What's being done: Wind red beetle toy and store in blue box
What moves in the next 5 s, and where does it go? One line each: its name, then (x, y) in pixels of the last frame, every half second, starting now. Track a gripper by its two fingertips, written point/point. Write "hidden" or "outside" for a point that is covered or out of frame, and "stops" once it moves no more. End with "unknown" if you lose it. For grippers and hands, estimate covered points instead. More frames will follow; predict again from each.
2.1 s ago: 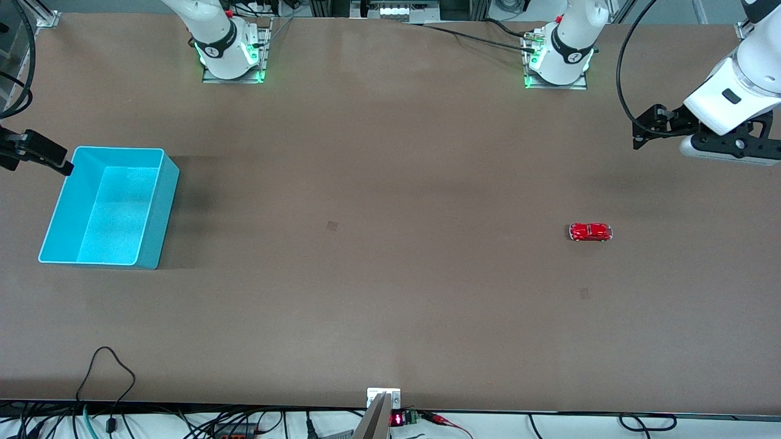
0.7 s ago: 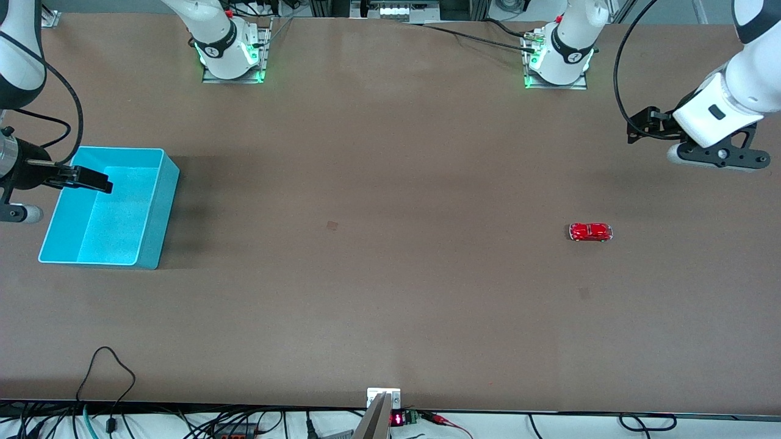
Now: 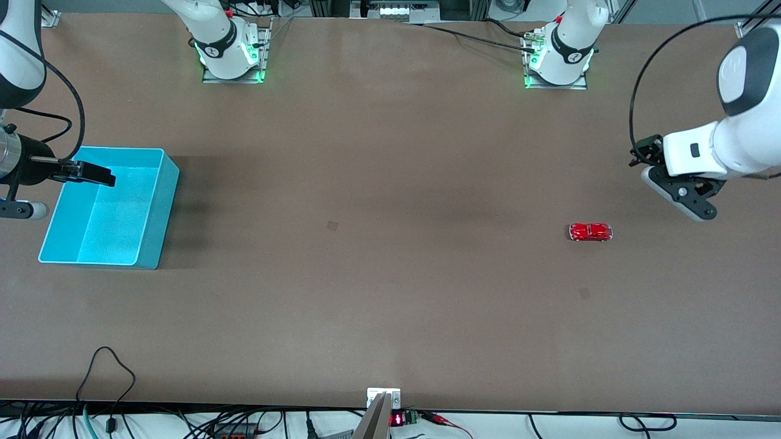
red beetle toy car: (591, 232) (591, 232) (591, 232) (591, 232) (591, 232) (604, 232) (593, 232) (564, 232) (534, 233) (409, 234) (286, 235)
robot's left gripper: (633, 163)/(668, 190) (625, 199)/(643, 233) (605, 216)/(612, 247) (595, 216)/(600, 245) (592, 225)/(594, 238) (600, 225)/(602, 238) (634, 224)/(636, 237) (638, 220)/(642, 240) (638, 214)/(644, 246) (642, 209)/(650, 245) (647, 197)/(659, 235)
robot's right gripper: (68, 178)/(112, 182) (69, 175)/(113, 179) (70, 175)/(113, 179) (70, 174)/(113, 178) (71, 174)/(114, 178) (71, 174)/(115, 178) (72, 174)/(115, 178) (72, 174)/(115, 178) (72, 174)/(116, 178) (82, 174)/(124, 176) (112, 186)/(151, 176)

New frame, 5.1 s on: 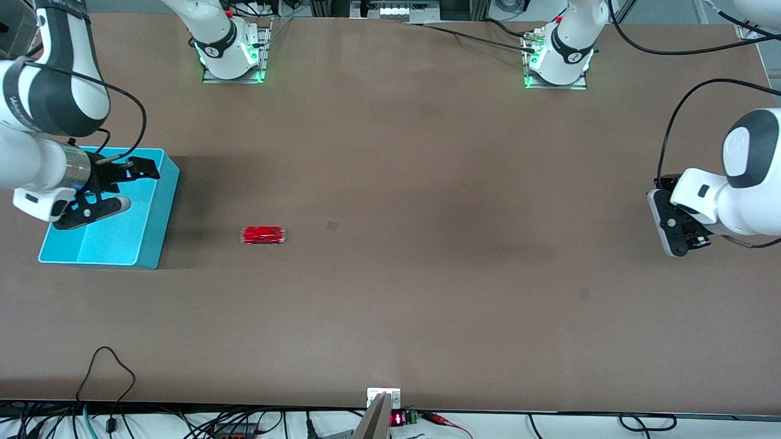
red beetle toy car: (264, 235) (188, 235) (188, 235) (188, 235) (188, 235) (188, 236) (190, 236) (173, 225) (144, 209) (114, 193) (117, 189)
robot's left gripper: (651, 194)/(664, 232) (652, 179)/(684, 208) (647, 180)/(685, 202) (649, 175)/(693, 185) (646, 173)/(693, 171) (622, 158)/(669, 158) stops
robot's right gripper: (119, 188)/(156, 175) (154, 208)/(177, 180) (167, 231)/(179, 199) (183, 247)/(191, 217) (178, 250)/(186, 221) (180, 247)/(186, 226) (182, 244)/(188, 230) (161, 233)/(173, 220) (93, 201)/(110, 195) (98, 188)/(114, 189) (115, 187)/(130, 188)

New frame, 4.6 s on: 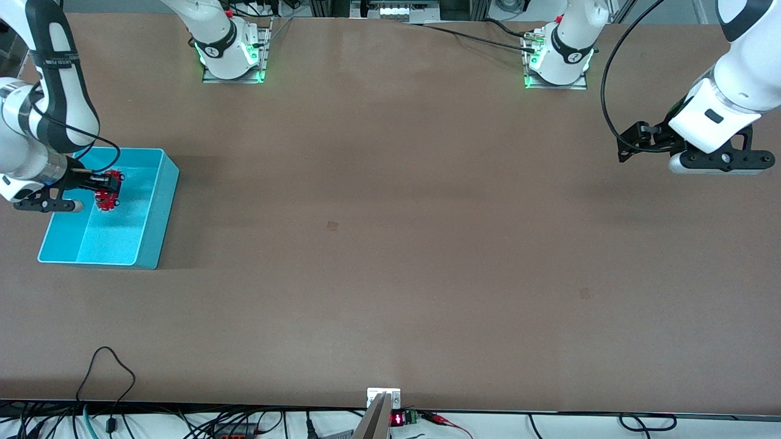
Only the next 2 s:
red beetle toy car: (109, 190) (119, 189) (129, 188) stops
robot's right gripper: (101, 189)/(116, 189) (118, 187)/(133, 188) (122, 187)/(138, 188) (104, 189)/(136, 190) (55, 186)/(96, 184)

